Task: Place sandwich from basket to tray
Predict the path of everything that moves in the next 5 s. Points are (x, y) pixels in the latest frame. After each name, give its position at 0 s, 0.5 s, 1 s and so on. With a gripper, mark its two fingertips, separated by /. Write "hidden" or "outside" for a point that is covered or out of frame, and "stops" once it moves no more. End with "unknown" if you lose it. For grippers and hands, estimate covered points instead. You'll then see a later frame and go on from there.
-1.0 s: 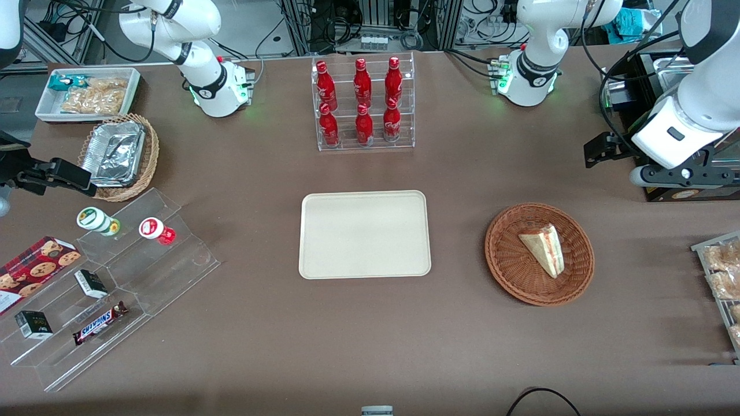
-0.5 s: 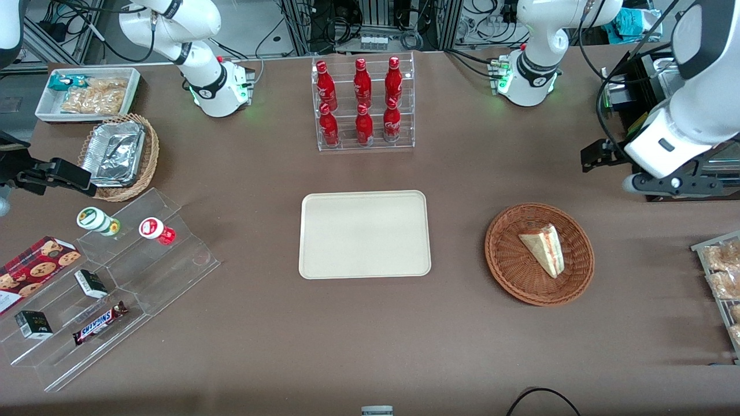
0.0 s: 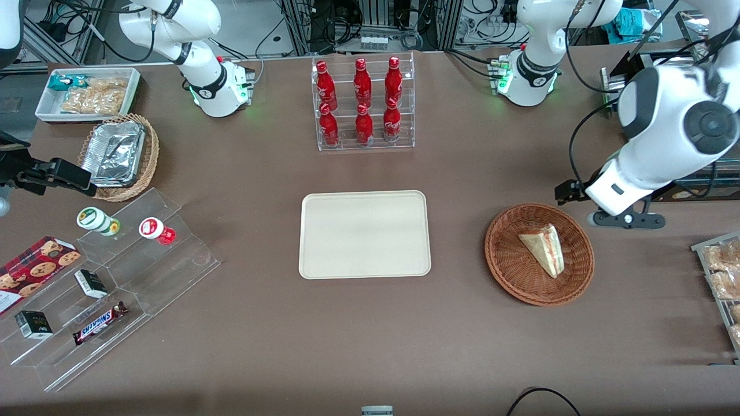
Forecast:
triangular sandwich: (545, 248) (545, 248) (545, 248) (545, 248) (549, 244) (509, 240) (442, 240) (391, 237) (377, 234) (364, 232) (364, 232)
gripper: (561, 203)/(599, 205) (545, 224)/(578, 217) (539, 245)/(561, 227) (537, 246)/(550, 235) (547, 235)/(552, 231) (512, 222)/(517, 221) (439, 221)/(445, 220) (377, 224)/(382, 223) (362, 219)/(367, 219) (363, 219)/(368, 219) (352, 220)/(371, 217)

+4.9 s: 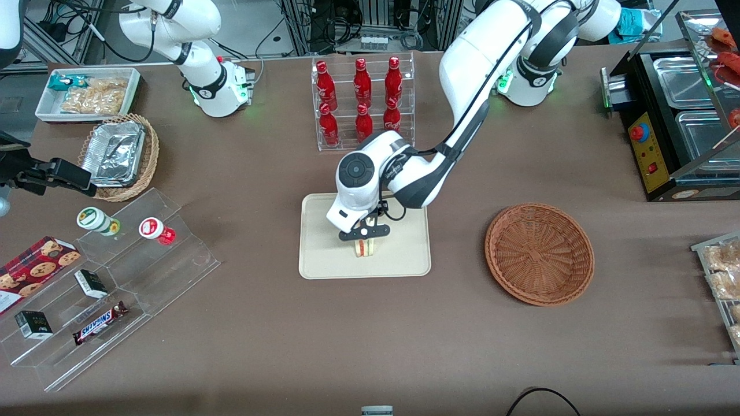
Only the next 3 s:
gripper: (354, 220)/(370, 218) (348, 211)/(381, 206) (396, 223)/(434, 220) (469, 215)/(510, 210) (529, 202)/(573, 199) (588, 172)/(634, 175) (621, 152)/(671, 156)

